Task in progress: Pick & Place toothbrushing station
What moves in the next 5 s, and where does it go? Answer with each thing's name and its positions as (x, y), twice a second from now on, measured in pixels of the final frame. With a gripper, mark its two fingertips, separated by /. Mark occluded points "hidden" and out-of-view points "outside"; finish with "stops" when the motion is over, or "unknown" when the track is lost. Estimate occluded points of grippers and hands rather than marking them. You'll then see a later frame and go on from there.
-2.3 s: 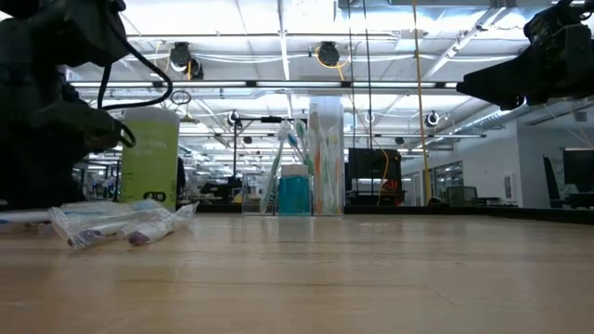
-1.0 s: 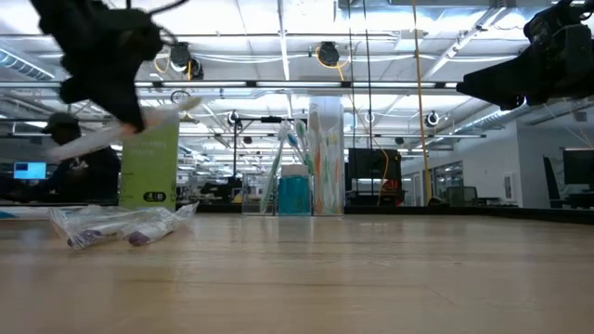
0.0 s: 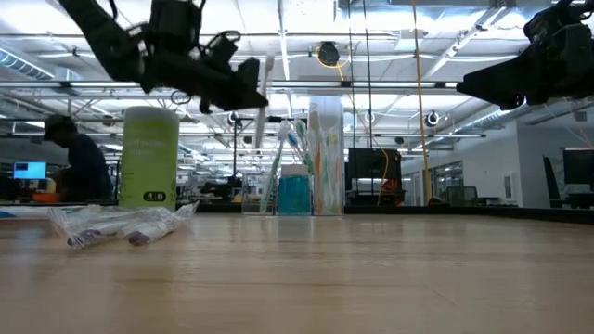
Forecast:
wrapped orange toothbrush: (264, 100) (270, 135) (270, 142) (271, 150) (271, 159) (274, 165) stops
wrapped blue toothbrush: (32, 215) (32, 215) (32, 215) (32, 215) (32, 215) (32, 215) (32, 215) (36, 216) (52, 217) (69, 219) (80, 220)
robot's left gripper: (267, 102)/(267, 102) (274, 136)/(274, 136) (275, 141)/(275, 141) (272, 151)/(272, 151) (274, 156)/(275, 156) (278, 166)/(278, 166) (276, 162)/(284, 158) (268, 107)/(278, 103) (199, 115)/(202, 103) (108, 198)/(113, 191) (90, 224)/(101, 222)

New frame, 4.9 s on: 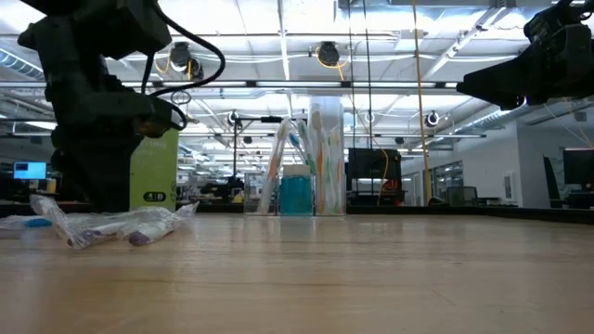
wrapped blue toothbrush: (82, 220) (75, 219) (69, 218) (89, 208) (126, 191) (199, 152) (252, 126) (262, 99) (263, 109) (263, 130) (263, 148)
wrapped orange toothbrush: hidden hidden (74, 223) (83, 222) (98, 220) (104, 220) stops
robot's left gripper: (98, 222)/(106, 220) (67, 217)/(78, 217) (56, 234)/(72, 239) (71, 236)/(74, 237) (135, 206)/(135, 206) (210, 152)/(211, 152) (263, 122)/(264, 121) (272, 95)/(272, 95) (264, 112)/(264, 112) (268, 131)/(268, 131) (268, 145)/(268, 145)

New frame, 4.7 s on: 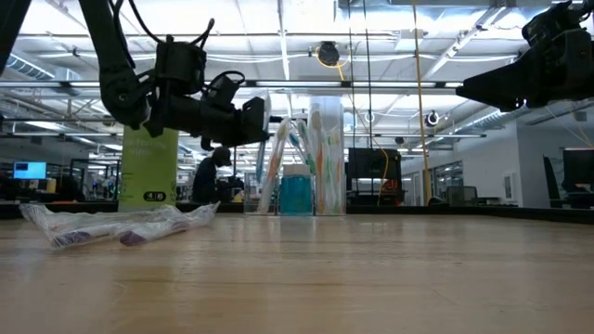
wrapped blue toothbrush: (264, 138) (263, 154) (262, 161) (265, 163) stops
robot's left gripper: (269, 136)/(269, 136) (268, 151)/(268, 151) (268, 158)/(268, 158) (272, 159)/(273, 159) (269, 160)/(272, 159) (264, 155)/(275, 153) (263, 105)/(273, 101) (231, 75)/(236, 66) (78, 150)/(99, 138) outside/(21, 210) (15, 213)/(48, 213)

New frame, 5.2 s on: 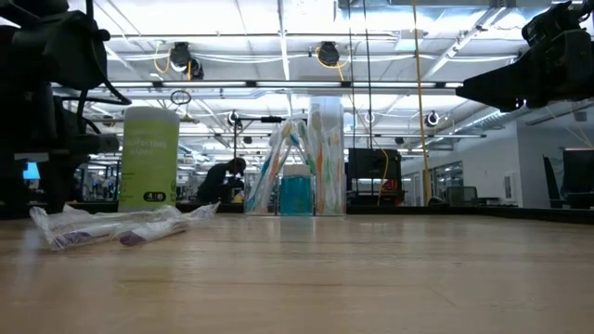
wrapped orange toothbrush: (110, 219) (113, 219) (113, 219) (99, 219) (82, 220) (81, 220) (76, 220) (76, 220) (76, 220) (106, 201) (173, 148)
robot's left gripper: (16, 213)/(50, 213) (75, 207)/(104, 201) (79, 218)/(108, 215) (103, 220)/(125, 214) (98, 190)/(121, 185) (76, 210)/(101, 211) (47, 217)/(74, 222) (39, 230)/(67, 233) (41, 236)/(65, 239) (78, 221)/(80, 221) (176, 143)/(177, 142)

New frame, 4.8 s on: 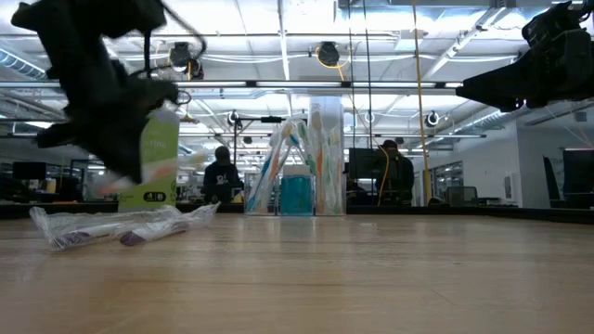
wrapped orange toothbrush: (150, 173) (208, 110) (254, 65) (255, 95) (251, 106) (260, 121) (271, 141) (273, 145) (273, 148) (272, 155) (272, 158)
robot's left gripper: (133, 184)/(134, 183) (216, 85)/(216, 85) (257, 90)/(257, 90) (269, 127)/(270, 127) (252, 128)/(252, 128) (259, 148)/(259, 148) (274, 165)/(275, 165) (276, 167)/(277, 167) (272, 165)/(276, 164) (269, 161)/(279, 157) (254, 135)/(264, 133)

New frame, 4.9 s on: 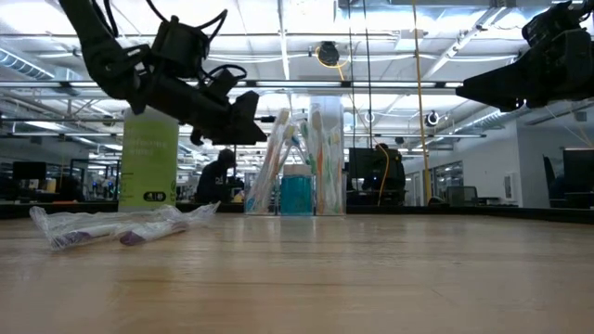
wrapped purple toothbrush: (104, 229) (104, 229) (104, 229) (104, 229) (104, 229) (102, 229) (97, 228) (88, 228) (79, 228) (108, 197) (162, 146)
robot's left gripper: (258, 140)/(267, 138) (267, 99)/(277, 95) (279, 115)/(289, 114) (276, 111)/(287, 110) (261, 87)/(267, 83) (184, 153)/(195, 145) (127, 210)/(145, 206) (97, 229)/(117, 227) (101, 236)/(119, 235) (105, 231)/(106, 231) (168, 156)/(168, 156)

